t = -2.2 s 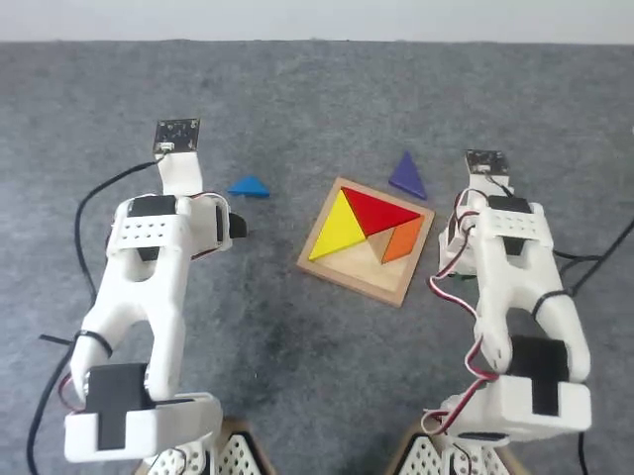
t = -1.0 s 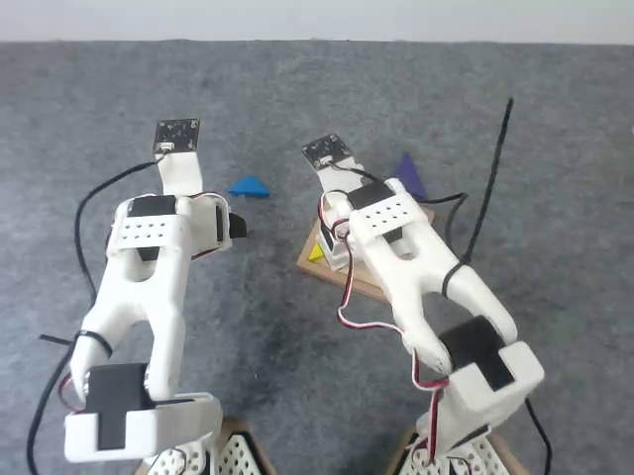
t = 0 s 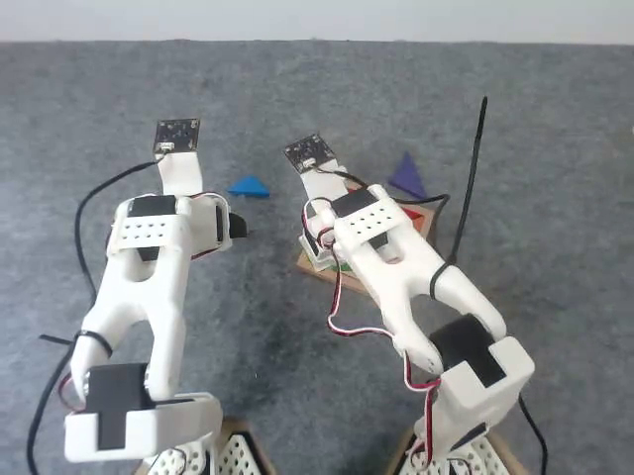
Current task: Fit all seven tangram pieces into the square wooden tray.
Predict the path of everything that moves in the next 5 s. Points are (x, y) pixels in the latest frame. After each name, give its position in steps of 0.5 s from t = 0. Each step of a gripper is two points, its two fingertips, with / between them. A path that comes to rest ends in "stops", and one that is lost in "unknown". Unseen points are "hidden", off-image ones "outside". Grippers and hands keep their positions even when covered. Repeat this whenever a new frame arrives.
left gripper: (190, 234)/(245, 231) (190, 234)/(245, 231) (190, 234)/(245, 231) (190, 234)/(245, 231) (190, 234)/(245, 231) (180, 222)/(234, 221) (183, 203)/(235, 205) (230, 195)/(281, 199) (230, 191)/(276, 208) (233, 184)/(275, 205) (239, 185)/(269, 205)
right gripper: (359, 241)/(323, 258) (369, 243)/(334, 259) (372, 246)/(337, 261) (376, 248)/(341, 262) (379, 242)/(344, 256) (415, 258)/(379, 269) (461, 288)/(425, 295) (466, 295)/(431, 301) stops

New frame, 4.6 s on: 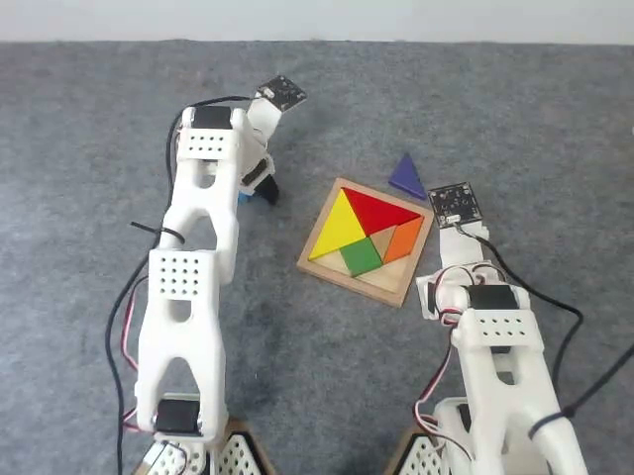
small blue triangle: (246, 192) (247, 198) (252, 203) (284, 232) (333, 272) (340, 269) (335, 263) stops
left gripper: (234, 182)/(274, 204) (240, 186)/(268, 205) (246, 191)/(269, 208) (282, 219)/(293, 238) (336, 258)/(330, 281) (340, 255)/(333, 278) (332, 249)/(327, 271) (279, 228)/(294, 244) (200, 212)/(246, 215) (187, 237)/(237, 237) (188, 238)/(239, 238)
right gripper: (463, 298)/(428, 304) (463, 298)/(428, 304) (463, 298)/(428, 304) (463, 298)/(428, 304) (479, 299)/(444, 301) (502, 301)/(468, 298) (502, 301)/(468, 298) (503, 281)/(468, 280) (479, 228)/(444, 235) (424, 180)/(391, 193) (417, 174)/(384, 185)

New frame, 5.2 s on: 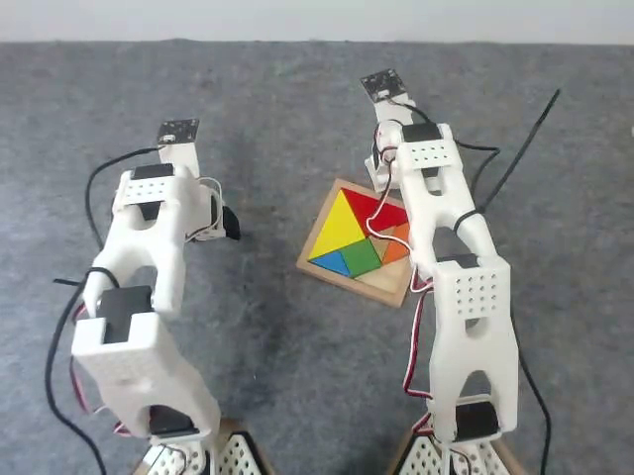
green square piece: (361, 257) (361, 257) (361, 257) (359, 259) (358, 261) (358, 261) (358, 261) (358, 261) (358, 261) (358, 263) (361, 274)
small blue triangle: (332, 263) (332, 263) (332, 263) (330, 264) (329, 264) (329, 264) (329, 264) (329, 264) (329, 264) (330, 268) (335, 285)
purple triangle: hidden hidden hidden hidden (404, 184) hidden hidden hidden hidden hidden (387, 196)
square wooden tray: (367, 241) (367, 241) (367, 241) (365, 244) (365, 245) (365, 245) (365, 245) (365, 245) (365, 245) (364, 247) (362, 255)
right gripper: (418, 176)/(386, 186) (418, 179)/(388, 188) (422, 181)/(395, 189) (425, 173)/(395, 179) (427, 167)/(394, 172) (419, 173)/(388, 177) (416, 177)/(386, 182) (409, 181)/(381, 190) (403, 184)/(376, 193) (396, 187)/(370, 195) (377, 192)/(350, 203)

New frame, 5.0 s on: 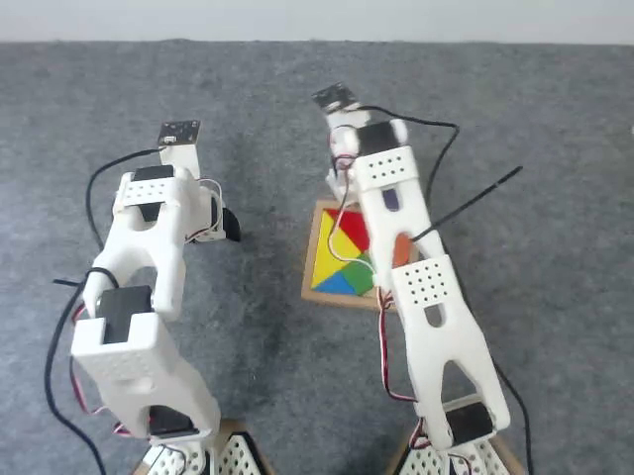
small blue triangle: (335, 285) (338, 298) stops
purple triangle: (387, 196) hidden hidden hidden hidden hidden hidden hidden hidden hidden (384, 266)
right gripper: (377, 192)/(350, 203) (389, 196)/(363, 210) (446, 195)/(422, 207) (467, 197)/(443, 211) (478, 198)/(454, 213) (492, 191)/(469, 208) (498, 217)/(474, 236) (482, 235)/(460, 252) (479, 232)/(458, 248) (425, 240)/(403, 248) (386, 252)/(365, 257)

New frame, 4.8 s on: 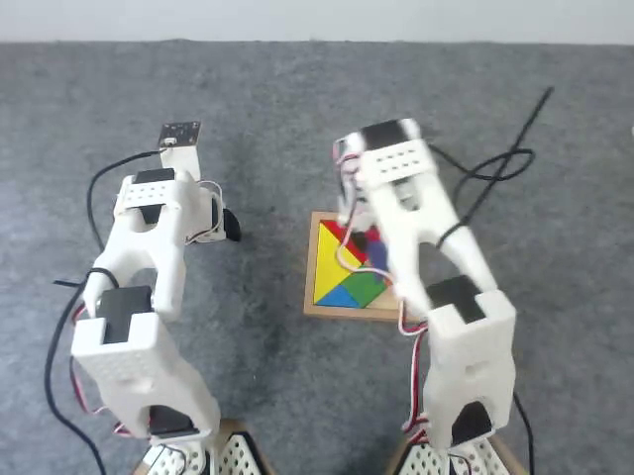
green square piece: (364, 285) (364, 285) (364, 285) (364, 285) (364, 285) hidden (360, 265) hidden hidden (358, 252) (358, 252)
small blue triangle: (338, 298) (338, 298) (338, 298) (338, 298) (338, 298) hidden (339, 280) (340, 274) hidden hidden hidden
purple triangle: (383, 258) (385, 278) (386, 297) (374, 317) (361, 332) (360, 332) (356, 329) (355, 329) (355, 329) (355, 329) hidden
square wooden tray: (363, 266) (363, 266) (363, 266) (363, 266) (363, 266) (363, 266) (356, 250) (351, 237) stops
right gripper: (384, 247)/(362, 249) (390, 260)/(371, 267) (395, 272)/(380, 285) (389, 266)/(383, 286) (384, 268)/(387, 294) (391, 321)/(399, 349) (388, 287)/(394, 315) (374, 274)/(381, 301) (365, 292)/(370, 319) (358, 317)/(361, 343) (356, 322)/(360, 353)

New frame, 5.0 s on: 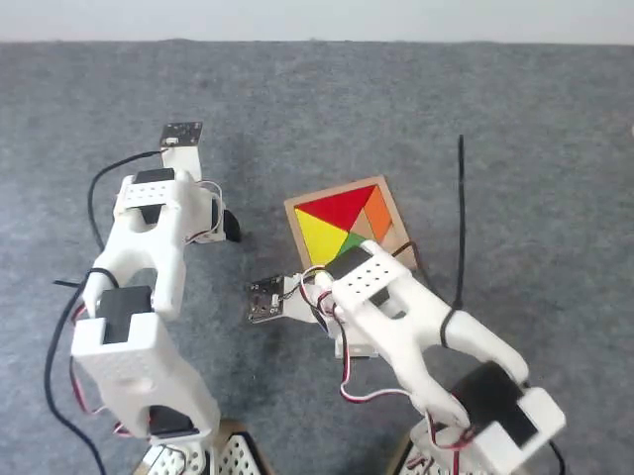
purple triangle: hidden hidden hidden (369, 294) (382, 252) (380, 242) (378, 232) (375, 231) (364, 230) (355, 230) (354, 225)
right gripper: (356, 322)/(360, 353) (353, 320)/(357, 345) (365, 299)/(369, 324) (377, 278)/(381, 302) (385, 230)/(394, 249) (384, 217)/(393, 236) (386, 199)/(389, 218) (396, 187)/(382, 206) (386, 198)/(370, 216) (370, 209)/(352, 227) (353, 204)/(332, 220)

